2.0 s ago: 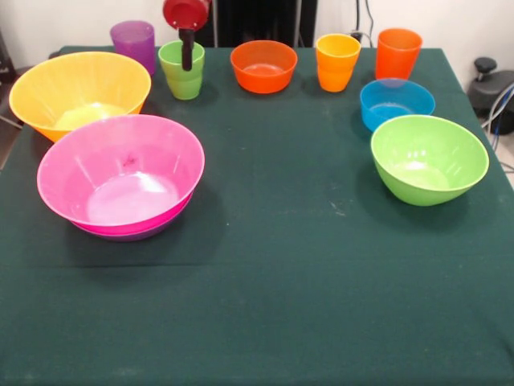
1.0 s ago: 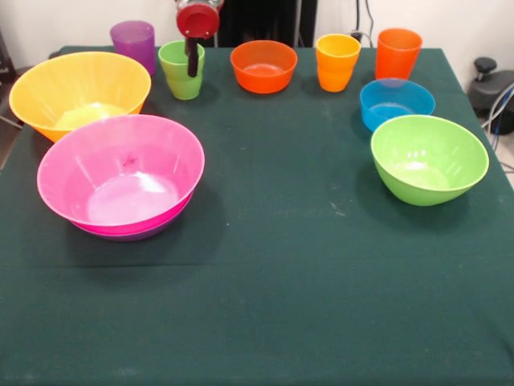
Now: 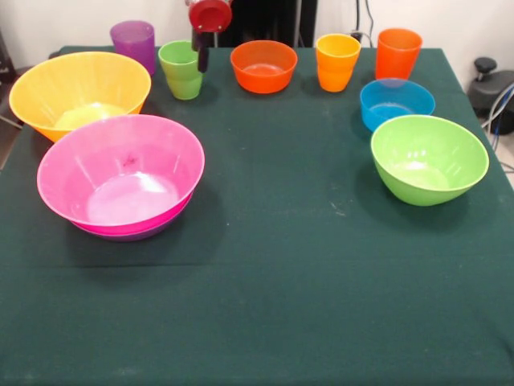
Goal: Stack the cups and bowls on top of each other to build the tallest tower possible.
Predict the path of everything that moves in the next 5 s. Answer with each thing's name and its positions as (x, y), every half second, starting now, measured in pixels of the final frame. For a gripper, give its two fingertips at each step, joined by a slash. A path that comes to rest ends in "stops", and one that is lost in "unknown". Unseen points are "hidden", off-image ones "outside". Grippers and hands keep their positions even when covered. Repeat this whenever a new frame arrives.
robot gripper: (202, 72)/(195, 51) (221, 66)/(212, 44) (223, 68)/(214, 46) (208, 77)/(202, 55) (199, 82)/(192, 58) (189, 76)/(182, 52) (180, 73)/(175, 48) (174, 78)/(173, 53) (185, 102)/(194, 76) (209, 127)/(228, 102) (228, 131)/(250, 106)

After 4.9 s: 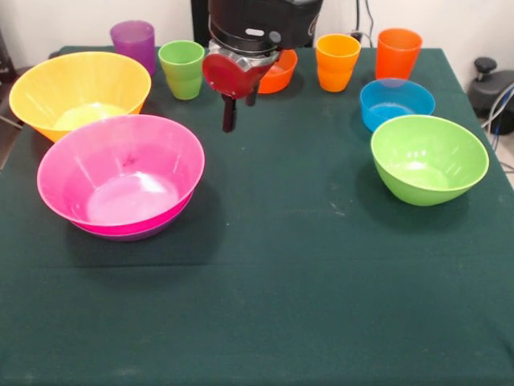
robot gripper: (228, 131)/(250, 105) (228, 134)/(251, 109) (222, 150)/(251, 125) (233, 163)/(263, 140) (233, 157)/(264, 136) (264, 137)/(292, 116) (300, 98)/(329, 79) (317, 84)/(345, 64) (327, 90)/(351, 71) (327, 104)/(350, 84) (330, 117)/(354, 96)

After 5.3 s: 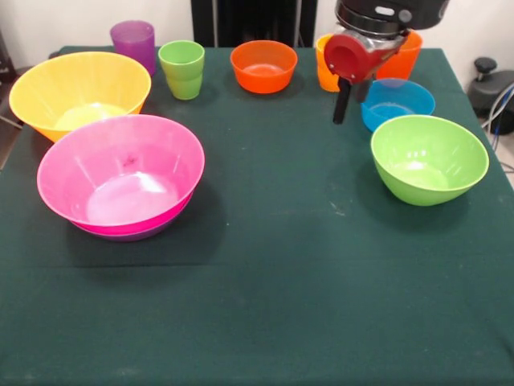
robot gripper: (337, 123)/(360, 102) (362, 143)/(382, 121) (380, 166)/(399, 144) (379, 180)/(400, 159) (368, 187)/(388, 166) (374, 180)/(395, 160) (415, 140)/(435, 121) (428, 90)/(448, 73) (359, 63)/(388, 49) (311, 58)/(344, 48) (288, 57)/(322, 49)

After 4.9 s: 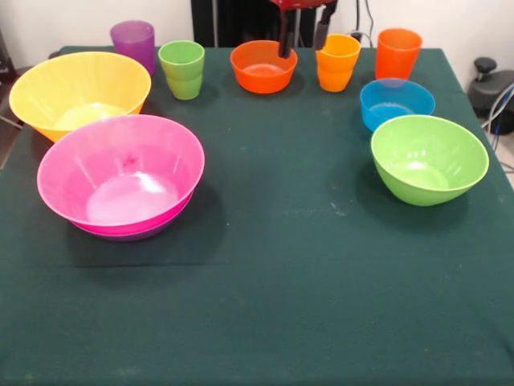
translucent blue bowl: (397, 106) (397, 106) (397, 106) (397, 106) (397, 106) (397, 106) (397, 106) (397, 106) (395, 105) (389, 102) (386, 101)
robot gripper: (284, 57)/(318, 49) (308, 57)/(339, 47) (315, 60)/(342, 49) (313, 67)/(337, 56) (318, 78)/(340, 65) (320, 84)/(340, 70) (328, 88)/(346, 73) (351, 96)/(367, 80) (370, 112)/(385, 96) (367, 123)/(382, 107) (358, 129)/(374, 114)

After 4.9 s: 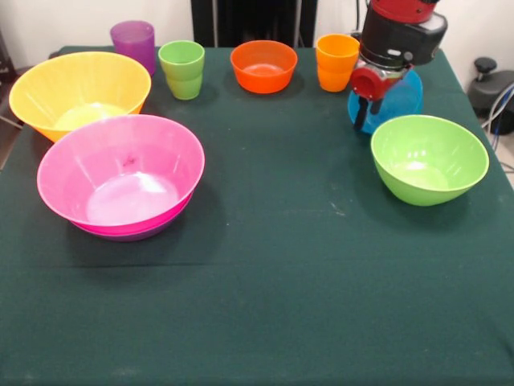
translucent blue bowl: (385, 101) (390, 101) (399, 103) (399, 103) (399, 103) (399, 103) (399, 103) (400, 101) (401, 97) (403, 97) (386, 79)
robot gripper: (357, 129)/(373, 113) (361, 129)/(377, 114) (369, 116)/(385, 101) (374, 110)/(390, 96) (368, 114)/(384, 99) (366, 115)/(382, 101) (364, 117)/(380, 103) (358, 120)/(373, 106) (368, 119)/(376, 111) (375, 122)/(380, 115) (364, 100)/(368, 93)

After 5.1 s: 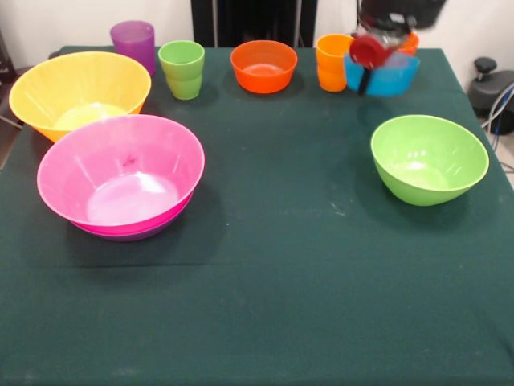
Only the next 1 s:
translucent blue bowl: (381, 74) (292, 14) hidden
robot gripper: (361, 94)/(365, 88) (266, 19)/(271, 15) outside

